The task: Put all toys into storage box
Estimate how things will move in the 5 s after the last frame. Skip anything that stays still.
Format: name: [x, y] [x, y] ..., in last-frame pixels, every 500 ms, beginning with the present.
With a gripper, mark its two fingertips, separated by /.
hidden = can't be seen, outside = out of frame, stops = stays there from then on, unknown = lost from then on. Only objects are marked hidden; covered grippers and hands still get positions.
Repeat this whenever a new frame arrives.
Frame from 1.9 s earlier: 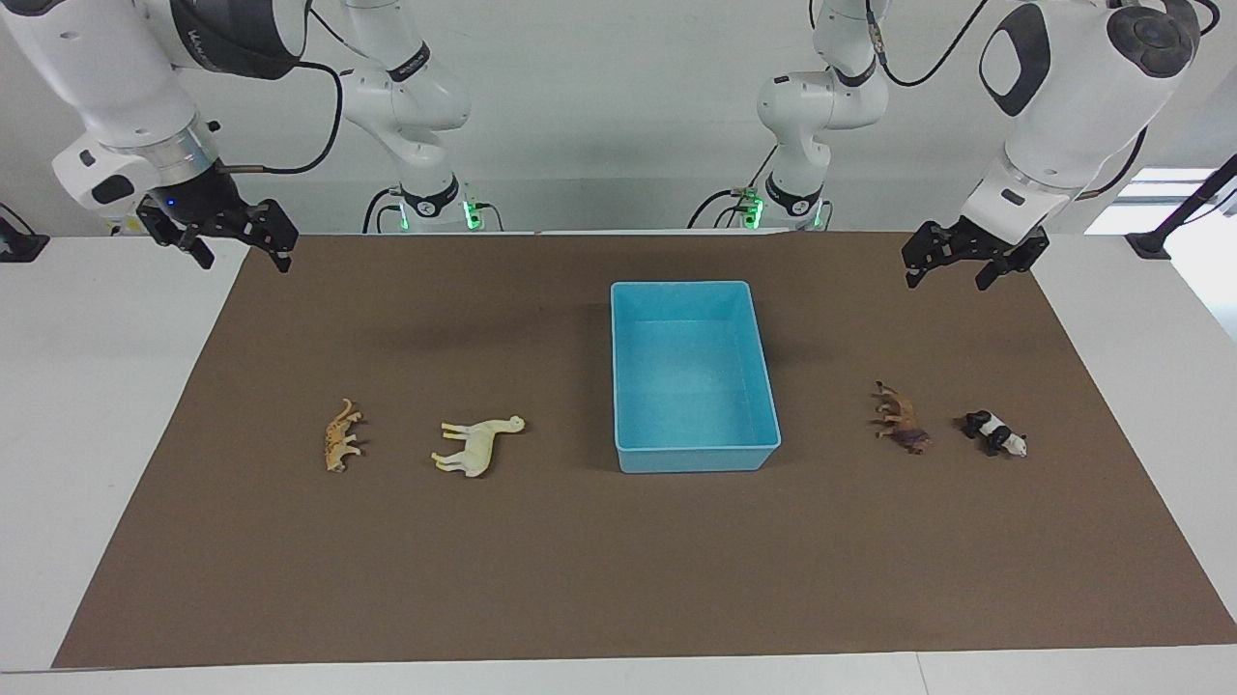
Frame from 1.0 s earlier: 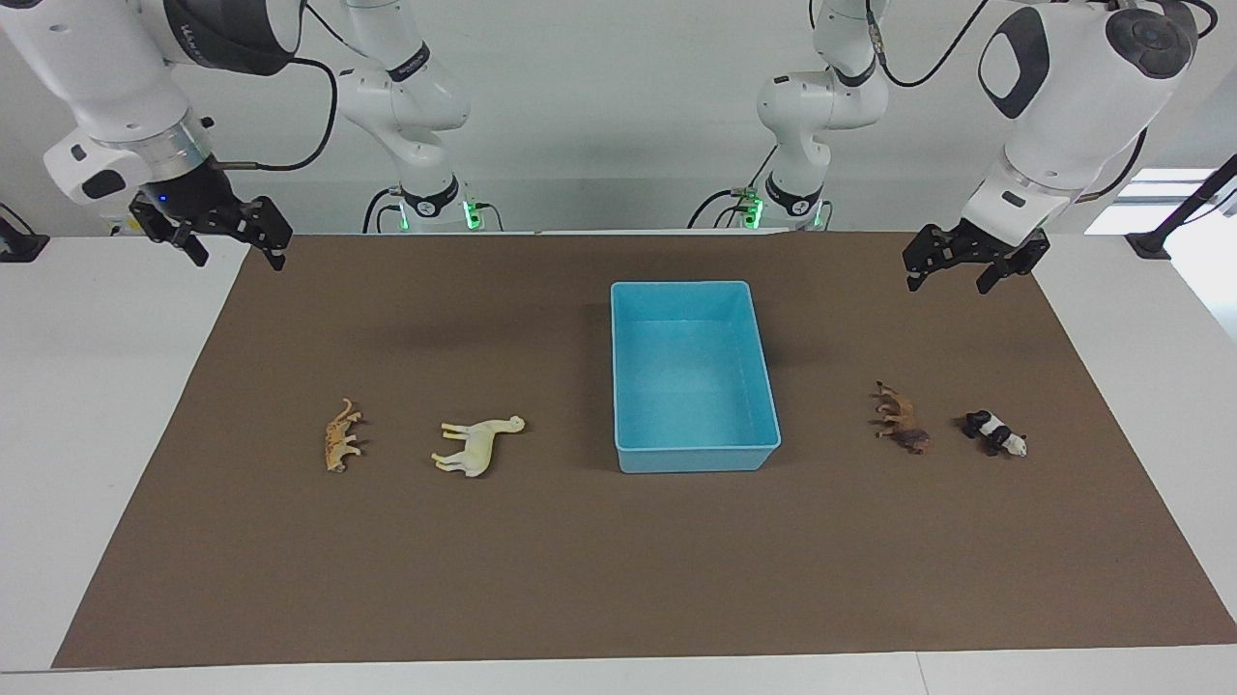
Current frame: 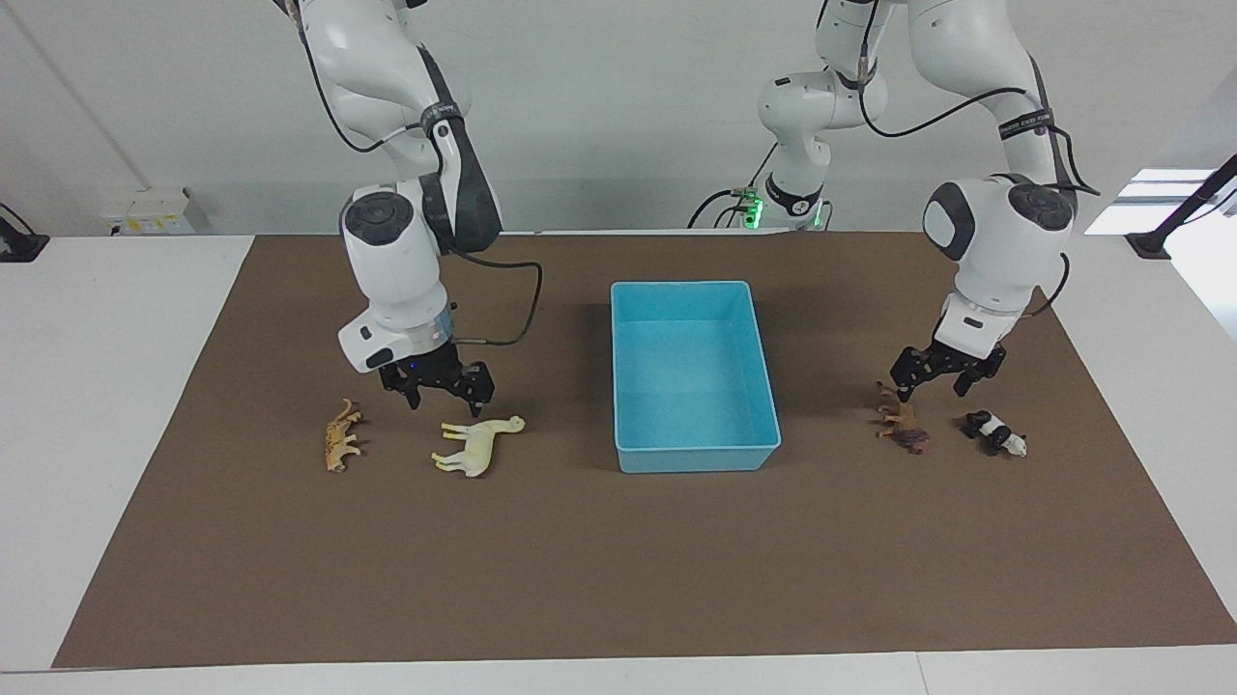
cream toy llama: [476, 444] [476, 444] [476, 444] [471, 444] [449, 417] [425, 365] [487, 330] [611, 331] [662, 370] stops
brown toy lion: [901, 421] [901, 421] [903, 421] [904, 420] [843, 396] [752, 368] [698, 375] [682, 378] [684, 380] [698, 380] [700, 380]
robot's left gripper: [908, 396]/[960, 389] [894, 418]/[944, 411] [890, 431]/[927, 425] [898, 432]/[923, 427] [853, 415]/[878, 405] [712, 378]/[737, 366] [770, 379]/[815, 354] [910, 377]/[963, 366] [913, 410]/[962, 400] [935, 426]/[981, 413] [964, 430]/[1010, 417]
robot's right gripper: [417, 405]/[473, 413] [448, 435]/[500, 443] [448, 447]/[498, 456] [462, 459]/[484, 463] [443, 439]/[468, 444] [411, 353]/[440, 358] [454, 337]/[483, 339] [617, 334]/[643, 334] [653, 360]/[687, 361] [577, 353]/[638, 362] [375, 420]/[442, 416]

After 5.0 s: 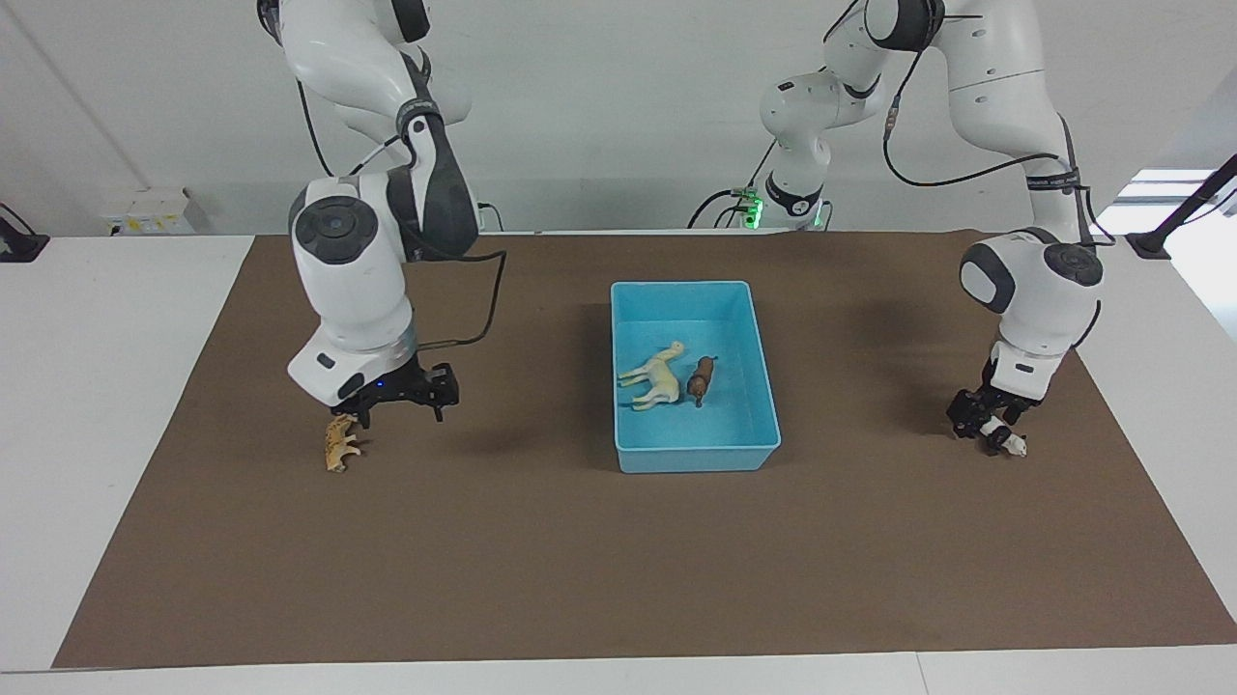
orange toy tiger: [340, 438] [340, 438] [340, 438] [340, 438] [333, 444] [344, 445] [502, 387] [658, 349] [684, 349] [688, 340] [688, 340]
black and white toy panda: [995, 432] [994, 440] [941, 431] [810, 398] [750, 385] [731, 406] stops
robot's left gripper: [964, 430]/[1010, 417] [969, 433]/[997, 425] [926, 434]/[952, 422] [765, 396]/[789, 381] [709, 383]/[734, 368] [751, 367]/[796, 343] [879, 289]/[935, 274] [884, 270]/[943, 257] [905, 286]/[964, 276] stops
robot's right gripper: [369, 423]/[437, 418] [292, 441]/[353, 429] [300, 442]/[359, 430] [299, 453]/[358, 441] [314, 459]/[342, 453] [332, 456]/[358, 449] [532, 382]/[559, 379] [661, 354]/[685, 352] [631, 349]/[688, 352] [462, 376]/[529, 381] [304, 324]/[377, 324]

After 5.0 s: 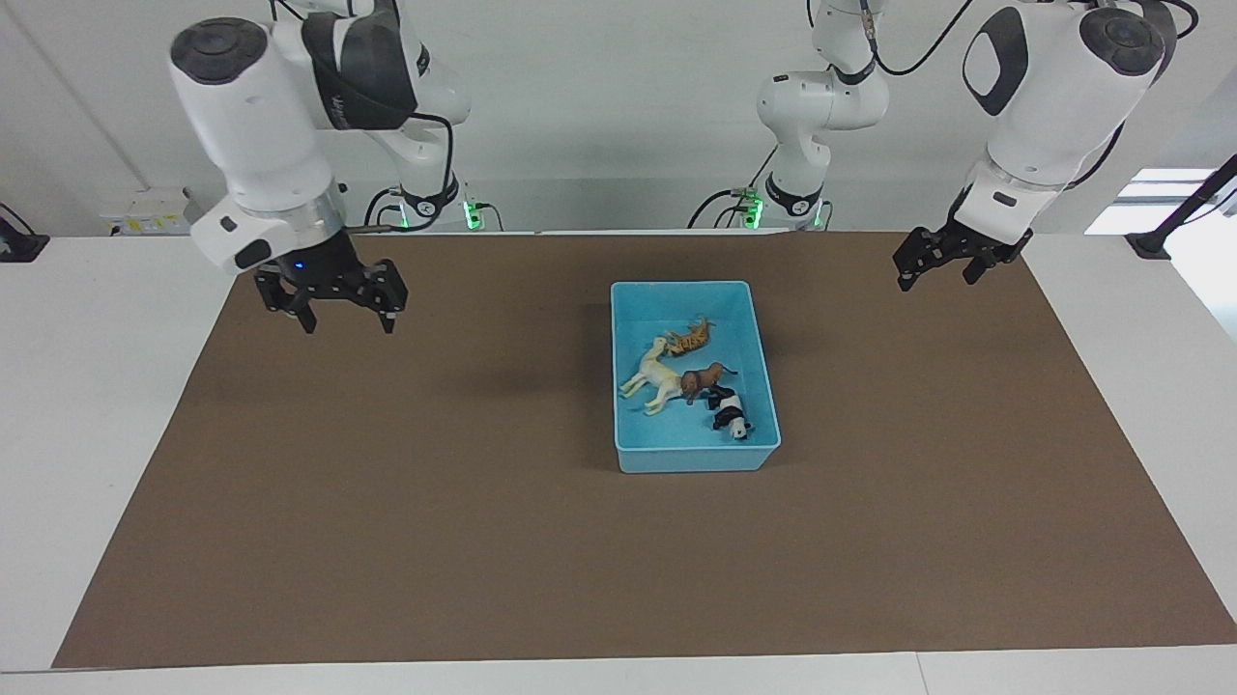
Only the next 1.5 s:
robot's right gripper: [316, 331]/[389, 332] [217, 265]/[289, 269] stops

